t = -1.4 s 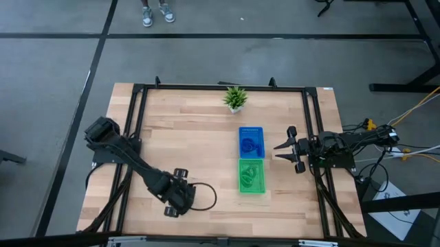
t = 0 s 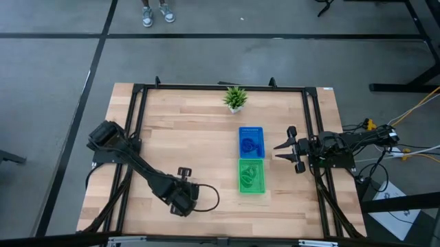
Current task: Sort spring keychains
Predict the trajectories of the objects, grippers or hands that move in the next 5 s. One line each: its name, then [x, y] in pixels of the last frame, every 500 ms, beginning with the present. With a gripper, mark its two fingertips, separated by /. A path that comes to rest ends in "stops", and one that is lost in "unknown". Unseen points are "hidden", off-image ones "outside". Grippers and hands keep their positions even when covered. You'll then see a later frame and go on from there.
blue spring keychain: hidden [197, 180] [207, 169] [225, 156] [242, 148] [251, 141] stops
left gripper: [185, 193]/[183, 196] [195, 182]/[194, 184] [210, 166]/[209, 168] [229, 151]/[229, 154] [245, 142]/[245, 144] [253, 135]/[253, 137] [250, 131]/[251, 141] [220, 169]/[216, 181] [197, 197]/[189, 209] [191, 201]/[184, 211] [194, 202]/[192, 205]

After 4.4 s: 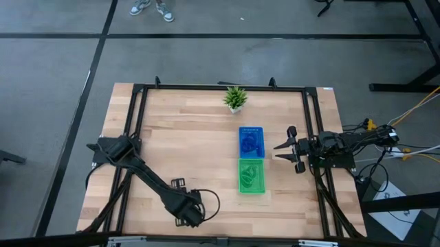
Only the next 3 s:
left gripper: [191, 200]/[184, 211] [188, 204]/[186, 207] [214, 192]/[213, 194] [241, 179]/[239, 181] [236, 162]/[235, 166] [210, 142]/[210, 149] [185, 122]/[185, 132]

